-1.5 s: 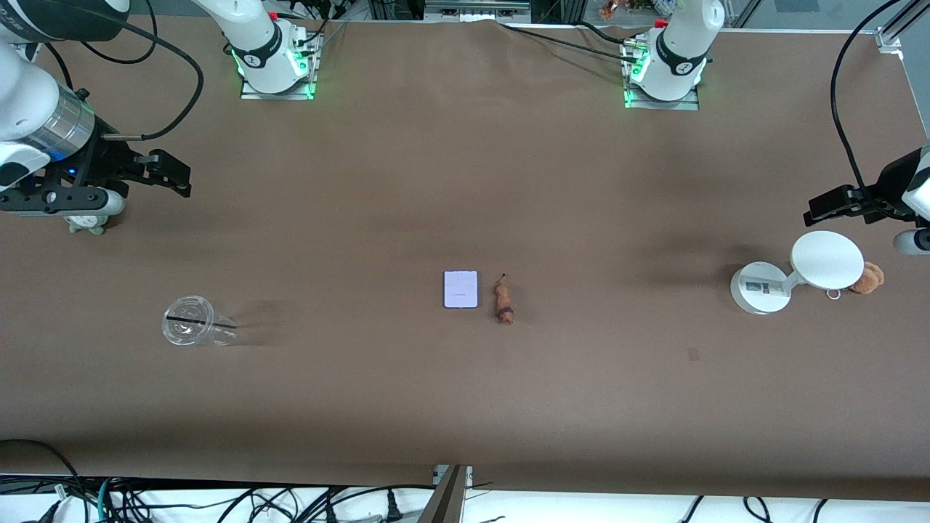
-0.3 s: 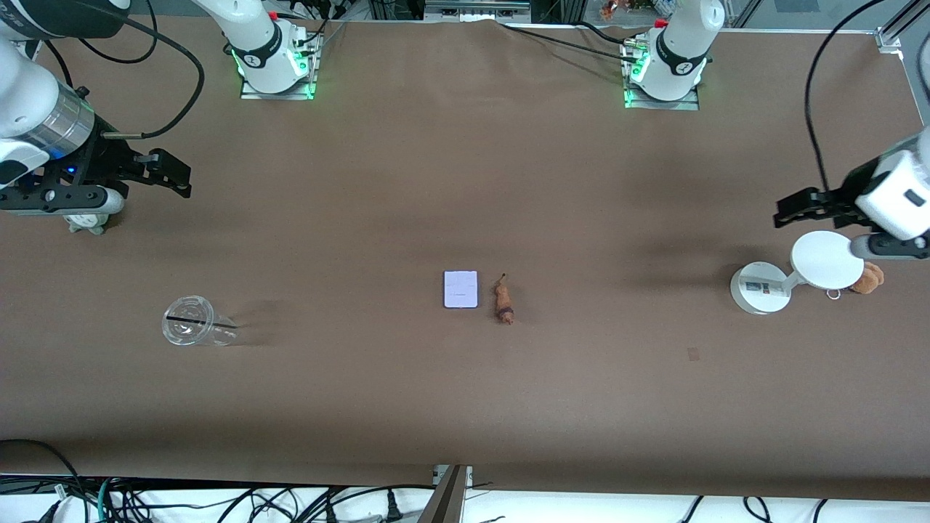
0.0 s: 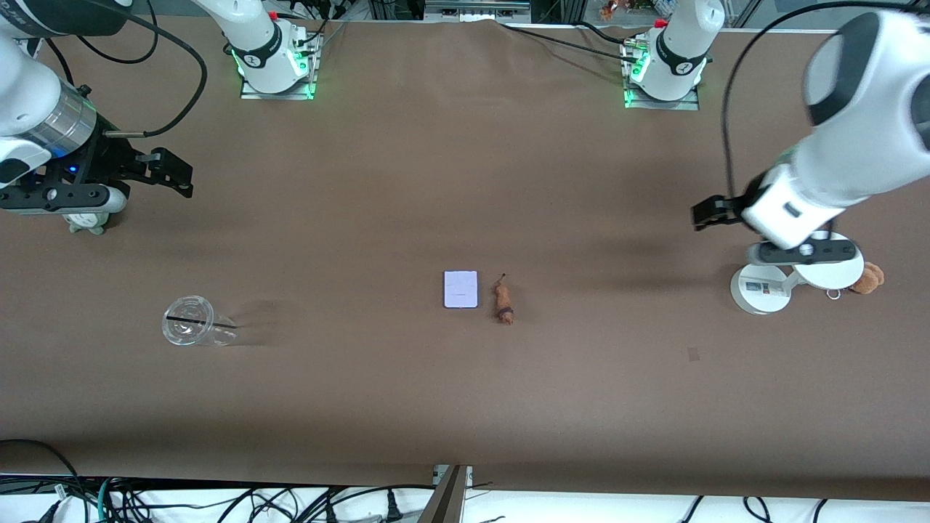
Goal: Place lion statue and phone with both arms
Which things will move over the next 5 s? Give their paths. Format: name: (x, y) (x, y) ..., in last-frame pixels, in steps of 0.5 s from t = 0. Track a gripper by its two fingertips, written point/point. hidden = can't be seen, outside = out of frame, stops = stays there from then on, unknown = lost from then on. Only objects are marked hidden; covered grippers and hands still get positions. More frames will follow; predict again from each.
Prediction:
small brown lion statue: (504, 301) (504, 301) (504, 301) (504, 301) hidden hidden hidden hidden hidden hidden (699, 309)
robot's left gripper: (699, 226)/(753, 224) (610, 259)/(659, 252) (530, 283)/(574, 274) (499, 290)/(540, 285) (483, 297)/(522, 294) (485, 299)/(524, 296) (487, 304)/(517, 301) (495, 309)/(509, 308) (533, 325)/(549, 325) (610, 326)/(626, 327) (686, 311)/(702, 310)
robot's right gripper: (130, 194)/(187, 193) (132, 194)/(190, 193) (155, 207)/(210, 203) (233, 239)/(283, 235) (243, 244)/(292, 241) (246, 247)/(295, 244) (246, 247)/(295, 244) (247, 247)/(296, 243) (281, 247)/(328, 244) (385, 258)/(428, 259) (445, 274)/(483, 278)

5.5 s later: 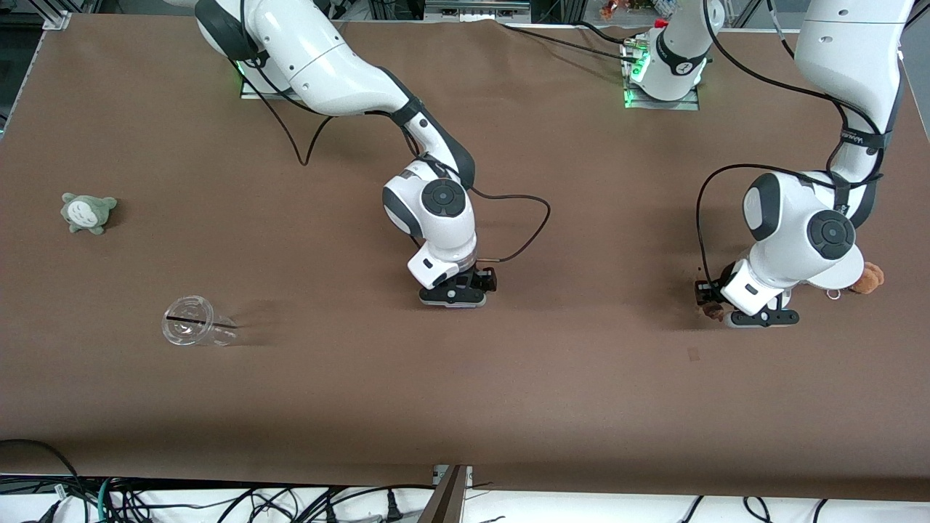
lavender folded phone: (461, 289) (461, 289) (461, 289) hidden hidden (333, 308) (321, 312) (305, 318) (294, 323) stops
robot's left gripper: (700, 300)/(715, 300) (705, 293)/(719, 294) (707, 294)/(722, 294) (708, 295)/(723, 295) (706, 298)/(744, 298) (715, 292)/(755, 291) (758, 264)/(807, 263) (808, 228)/(867, 226) (806, 210)/(864, 207) stops
robot's right gripper: (443, 293)/(481, 295) (440, 296)/(478, 296) (443, 299)/(481, 298) (442, 302)/(477, 302) (416, 309)/(450, 309) (342, 320)/(377, 314) (275, 336)/(308, 327) (269, 339)/(302, 333) (277, 339)/(309, 334) (272, 340)/(310, 335) (237, 298)/(282, 292)

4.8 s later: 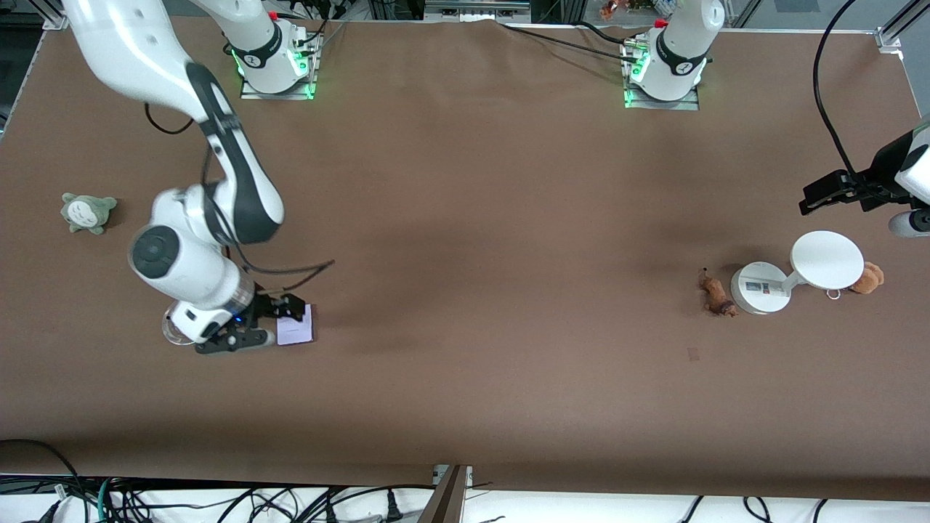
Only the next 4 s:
robot's right gripper: (257, 325)/(298, 319) (190, 232)/(242, 225) (148, 192)/(204, 187) (139, 213)/(197, 208) (138, 203)/(197, 199) stops

